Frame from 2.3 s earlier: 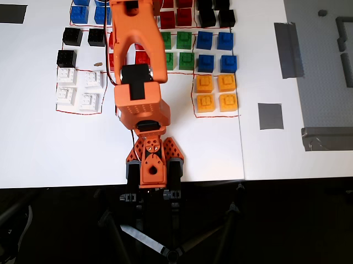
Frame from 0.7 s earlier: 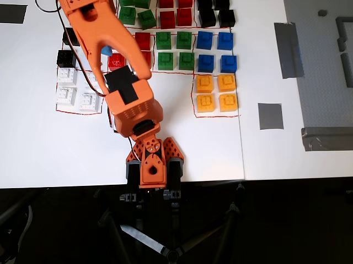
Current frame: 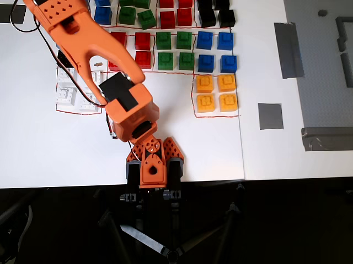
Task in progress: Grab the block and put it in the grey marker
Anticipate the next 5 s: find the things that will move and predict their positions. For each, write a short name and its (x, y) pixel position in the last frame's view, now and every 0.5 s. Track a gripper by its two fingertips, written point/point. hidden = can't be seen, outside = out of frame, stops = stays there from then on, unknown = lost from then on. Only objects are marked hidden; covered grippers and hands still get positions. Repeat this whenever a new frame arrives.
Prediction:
orange robot gripper: (70, 53)/(87, 40) (68, 54)/(85, 41) (69, 56)/(86, 43) (70, 58)/(87, 45) (68, 61)/(84, 47) (64, 63)/(81, 49) (61, 66)/(77, 50) (60, 67)/(76, 52) (61, 67)/(75, 54) (70, 64)/(82, 53) (111, 53)/(124, 48)

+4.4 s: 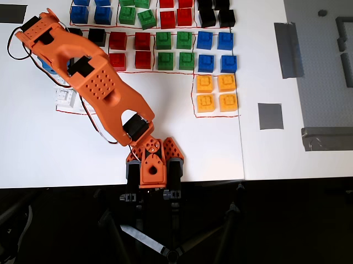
black block: (67, 59) hidden hidden hidden hidden hidden hidden hidden hidden hidden (262, 111)
orange robot gripper: (62, 66)/(73, 54) (103, 55)/(116, 49) (144, 44)/(158, 44) (189, 43)/(203, 49) (243, 76)/(251, 89) (263, 98)/(267, 113) (268, 107)/(271, 121) (265, 106)/(268, 120) (261, 104)/(265, 119) (264, 97)/(269, 117) (249, 71)/(259, 87)

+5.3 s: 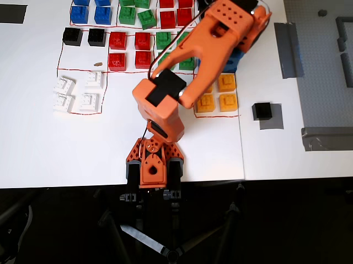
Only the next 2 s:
orange robot gripper: (220, 44)/(237, 56) (161, 35)/(180, 38) (133, 31)/(154, 30) (128, 31)/(148, 29) (124, 30)/(144, 28)

